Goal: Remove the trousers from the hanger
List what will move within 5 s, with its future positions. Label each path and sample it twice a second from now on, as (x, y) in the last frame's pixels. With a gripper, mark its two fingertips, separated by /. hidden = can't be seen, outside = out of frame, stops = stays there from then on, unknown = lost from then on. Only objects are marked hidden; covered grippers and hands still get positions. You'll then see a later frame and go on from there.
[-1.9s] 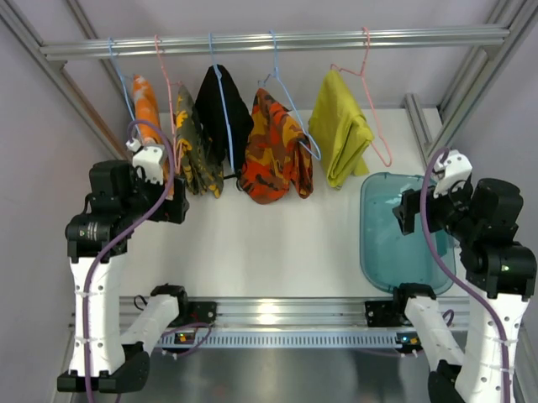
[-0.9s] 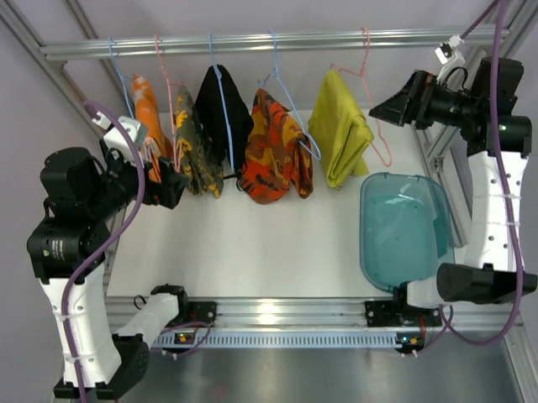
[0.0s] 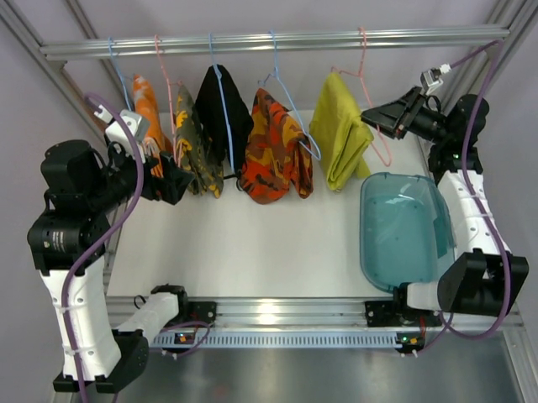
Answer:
yellow-green trousers: (340, 133) (339, 133) (339, 133) (339, 141) (339, 150) (338, 159) (339, 157) (340, 157) (339, 159) (334, 163) (330, 156)
pink wire hanger: (362, 102) (361, 99) (363, 101) (364, 115) (362, 127) (360, 139) (361, 138) (361, 138) (362, 140) (354, 139) (349, 127)
robot's left gripper: (158, 159)/(192, 174) (155, 150)/(190, 159) (158, 143)/(191, 148) (179, 131)/(206, 142) (241, 117)/(254, 128) (317, 115)/(326, 120) (353, 128)/(361, 128) (369, 121)/(376, 120) (377, 121)/(377, 121) (366, 122)/(366, 122) (355, 103)/(355, 103)
robot's right gripper: (363, 112)/(363, 115) (363, 107)/(363, 107) (369, 96)/(369, 96) (370, 138)/(370, 138) (366, 172)/(366, 172) (364, 165)/(364, 165) (366, 155)/(366, 155) (367, 155)/(367, 155) (371, 154)/(371, 149) (394, 153)/(408, 150) (377, 190)/(396, 174)

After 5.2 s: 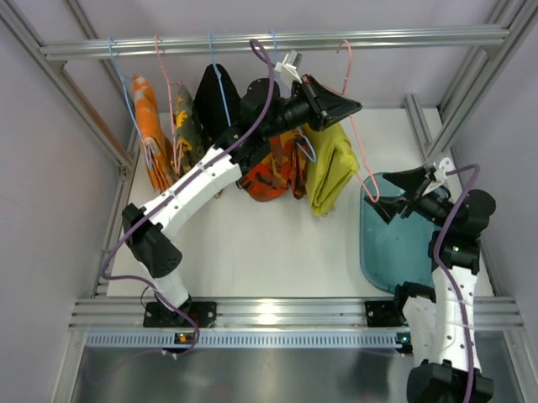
yellow-green trousers: (328, 153) (335, 156) (339, 150) (347, 148) (375, 162) (403, 150) (412, 140) (436, 156) (435, 193) (431, 228) (420, 227)
pink wire hanger: (348, 122) (357, 130) (361, 131) (361, 133) (361, 158) (352, 160) (346, 168) (340, 163) (340, 158) (340, 157) (341, 154)
red-orange camouflage trousers: (272, 148) (275, 148) (275, 148) (276, 147) (277, 144) (275, 136) (272, 126) (272, 124) (274, 125) (274, 125) (276, 130)
robot's left gripper: (360, 105)/(360, 105) (370, 112)/(370, 112) (375, 113)/(375, 113) (374, 116)/(374, 116) (369, 141)/(369, 141) (360, 149)/(360, 149) (352, 158)/(352, 158) (346, 155)/(346, 155) (346, 152)/(346, 152) stops
robot's right gripper: (365, 195)/(382, 176) (352, 181)/(368, 163) (356, 165)/(360, 160) (366, 141)/(366, 141) (413, 119)/(413, 119) (444, 97)/(444, 97) (459, 85)/(459, 85) (485, 101)/(485, 101) (477, 145)/(477, 145) (470, 190)/(470, 190) (450, 181)/(450, 181)

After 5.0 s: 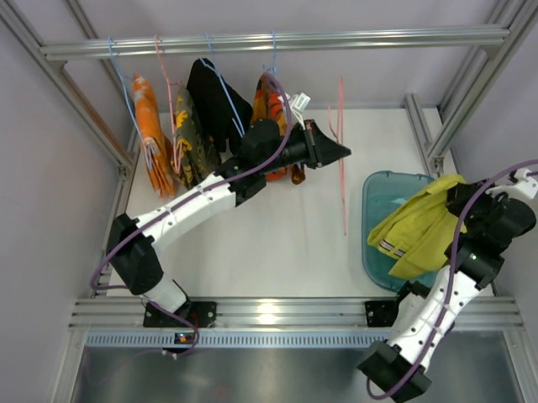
pink wire hanger: (340, 154) (342, 154) (345, 155) (357, 157) (366, 160) (364, 155) (372, 137) (360, 129) (344, 106) (325, 94) (321, 97)
red-orange camouflage trousers: (276, 130) (276, 131) (276, 131) (275, 130) (274, 131) (274, 132) (276, 145) stops
robot's left gripper: (348, 150)/(348, 150) (350, 152)/(351, 152) (351, 152)/(352, 152) (365, 150)/(365, 150) (376, 157)/(376, 157) (367, 154)/(380, 157) (337, 141)/(360, 155) (318, 126)/(339, 155) (295, 106)/(320, 128) (245, 92)/(271, 100) (232, 96)/(257, 102)
robot's right gripper: (453, 183)/(453, 183) (413, 178)/(413, 178) (392, 169)/(413, 179) (378, 175)/(400, 168) (359, 189)/(374, 183) (358, 186)/(358, 186) (367, 165)/(367, 165) (357, 152)/(357, 152) (340, 124)/(340, 124) (321, 115)/(321, 115) (312, 114)/(318, 116)

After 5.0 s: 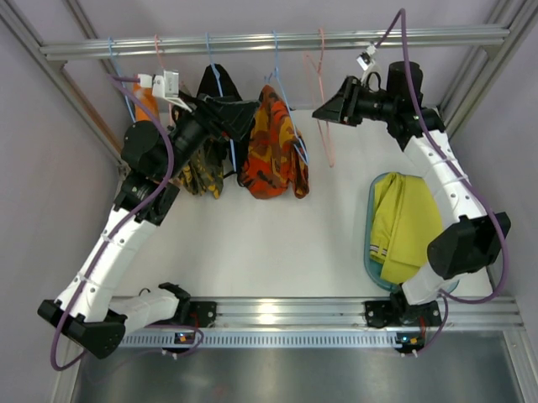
red-orange camouflage trousers: (274, 147) (274, 147) (274, 147) (274, 147) (272, 149) (271, 150) (271, 148) (277, 135) (284, 139) (283, 152) (276, 165)
blue wire hanger: (284, 104) (284, 104) (284, 104) (284, 104) (281, 104) (280, 104) (278, 100) (282, 92) (296, 111) (298, 130) (295, 147)
robot's left gripper: (232, 96)/(257, 102) (233, 102)/(259, 108) (230, 101)/(256, 106) (227, 100)/(253, 104) (226, 102)/(251, 105) (226, 103)/(251, 105) (226, 104)/(250, 106) (226, 104)/(250, 106) (238, 104)/(258, 108) (293, 131)/(305, 133) (310, 136)/(318, 134)
robot's right gripper: (312, 114)/(318, 116) (340, 101)/(352, 104) (313, 106)/(320, 112) (285, 107)/(293, 114) (272, 112)/(274, 116) (269, 112)/(269, 114) (267, 109)/(267, 109) (269, 97)/(269, 97) (287, 121)/(287, 121) (294, 148)/(294, 148) (293, 167)/(293, 167)

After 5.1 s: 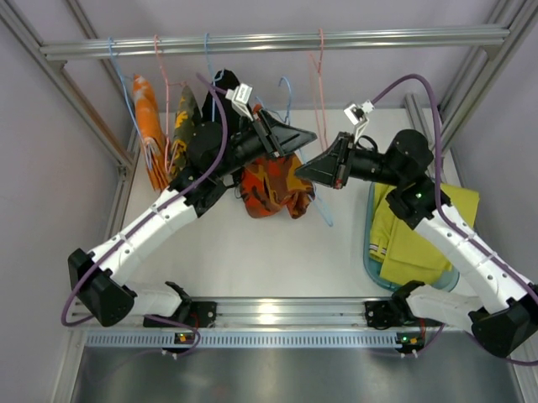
pink wire hanger: (320, 97) (321, 97) (320, 97) (319, 97) (319, 97) (319, 97) (319, 97) (319, 97) (302, 95) (298, 94) (306, 95)
red-orange camouflage trousers: (274, 168) (273, 171) (274, 172) (278, 167) (280, 162) (282, 156) (284, 149) (287, 151) (293, 156) (300, 166) (305, 178)
blue wire hanger: (294, 152) (295, 163) (296, 167) (297, 158) (298, 153) (298, 146) (299, 140) (299, 140) (300, 141) (298, 144) (296, 150)
robot's left gripper: (313, 136)/(315, 135) (313, 152)/(314, 152) (313, 158)/(313, 157) (317, 145)/(317, 145) (318, 141)/(318, 141) (319, 129)/(319, 129) (320, 127)/(320, 127) (320, 127)/(320, 127) (320, 129)/(320, 129) (317, 138)/(317, 138) (314, 147)/(314, 147)
robot's right gripper: (294, 171)/(294, 171) (304, 186)/(312, 165) (322, 219)/(339, 190) (308, 222)/(324, 194) (297, 209)/(315, 183) (295, 207)/(314, 182) (300, 188)/(323, 168) (300, 175)/(325, 155) (312, 155)/(313, 155) (326, 155)/(326, 155) (328, 159)/(329, 159)

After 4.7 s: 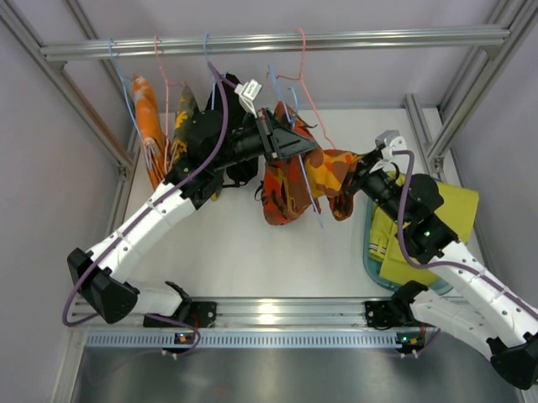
pink wire hanger: (303, 93) (308, 96) (308, 97) (313, 96) (313, 88) (302, 98) stops
red-orange camouflage trousers: (303, 170) (306, 182) (309, 188) (318, 189) (335, 188) (373, 186) (439, 207) (439, 217) (409, 218) (399, 220) (400, 218)
blue wire hanger: (296, 145) (295, 153) (294, 160) (293, 170) (292, 186) (287, 197) (285, 198) (284, 196) (280, 190) (277, 184) (276, 178)
robot's left gripper: (315, 143)/(315, 143) (313, 153)/(313, 153) (313, 157)/(313, 157) (303, 175)/(303, 175) (300, 194)/(300, 194) (295, 207)/(295, 207) (293, 209)/(293, 209) (292, 208)/(292, 208) (289, 201)/(289, 201) (286, 196)/(286, 196) (285, 192)/(285, 193)
robot's right gripper: (328, 156)/(328, 156) (329, 169)/(331, 167) (329, 178)/(329, 178) (341, 171)/(341, 171) (369, 144)/(369, 144) (419, 146)/(419, 146) (513, 153)/(513, 153) (512, 167)/(512, 167) (439, 171)/(439, 171) (401, 193)/(417, 195) (385, 175)/(415, 174)

